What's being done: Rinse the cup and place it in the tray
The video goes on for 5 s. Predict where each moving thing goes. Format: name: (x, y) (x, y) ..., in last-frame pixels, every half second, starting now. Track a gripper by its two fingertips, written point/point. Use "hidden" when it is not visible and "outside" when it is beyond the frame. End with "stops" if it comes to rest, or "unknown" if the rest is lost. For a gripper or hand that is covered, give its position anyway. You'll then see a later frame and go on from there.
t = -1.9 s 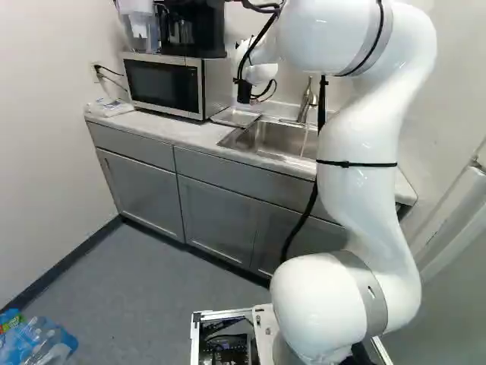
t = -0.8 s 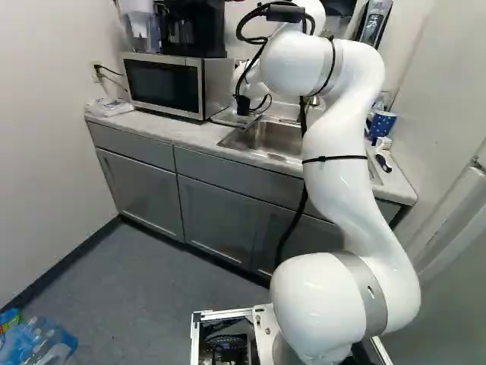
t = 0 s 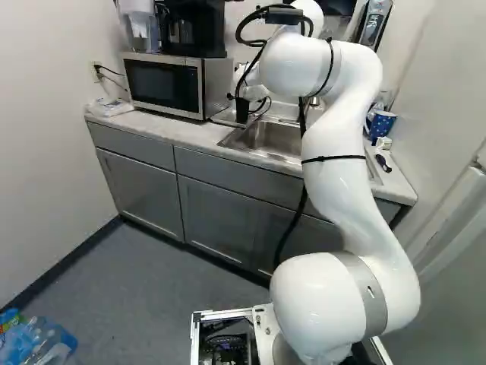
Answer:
black two-finger gripper: (229, 97)/(258, 101) (229, 93)/(259, 97) (230, 87)/(261, 90) (231, 81)/(262, 84) (232, 75)/(264, 78) (236, 76)/(270, 79) (245, 72)/(279, 76) (254, 65)/(289, 69) (261, 58)/(297, 62) (269, 55)/(305, 59) (276, 53)/(311, 57)

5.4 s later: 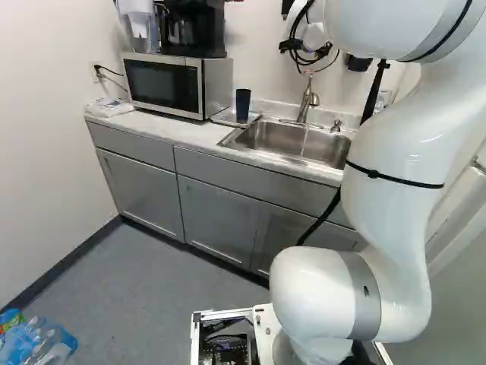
black two-finger gripper: (281, 51)/(317, 56) (282, 53)/(317, 58) (281, 58)/(316, 62) (282, 59)/(316, 64) (283, 61)/(317, 66) (281, 66)/(314, 70) (281, 67)/(313, 72) (280, 68)/(312, 72) stops

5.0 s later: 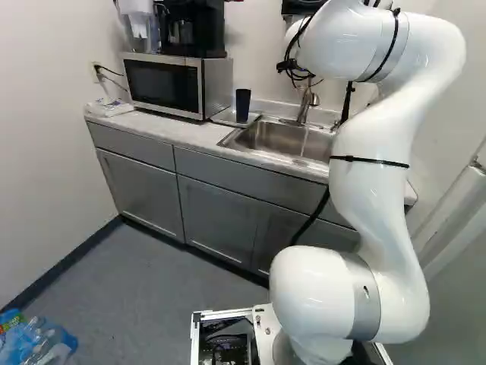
black two-finger gripper: (278, 71)/(310, 75) (278, 71)/(310, 76) (278, 71)/(311, 76) (274, 71)/(308, 76) (269, 71)/(305, 77) (270, 74)/(306, 80) (271, 82)/(307, 88) (273, 90)/(310, 97) (279, 100)/(316, 106) (286, 107)/(323, 113) (288, 111)/(325, 118)

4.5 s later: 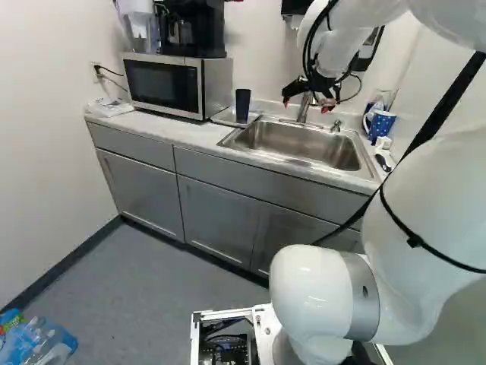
dark blue cup: (242, 106) (242, 106) (242, 106) (244, 105) (247, 104) (251, 102) (244, 101) (233, 99) (231, 98) (233, 97) (235, 97)
metal faucet handle: hidden (308, 84) (308, 84) hidden hidden hidden (298, 82) (287, 82) stops

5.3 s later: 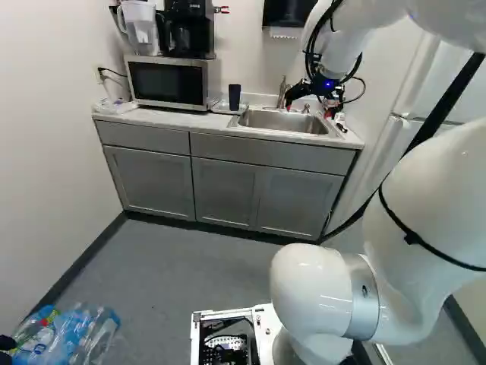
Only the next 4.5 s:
black two-finger gripper: (288, 111)/(325, 118) (287, 113)/(324, 119) (284, 117)/(321, 123) (279, 122)/(317, 129) (271, 132)/(311, 139) (262, 144)/(302, 150) (254, 154)/(296, 160) (249, 163)/(292, 169) (246, 168)/(290, 174) (245, 170)/(289, 176)

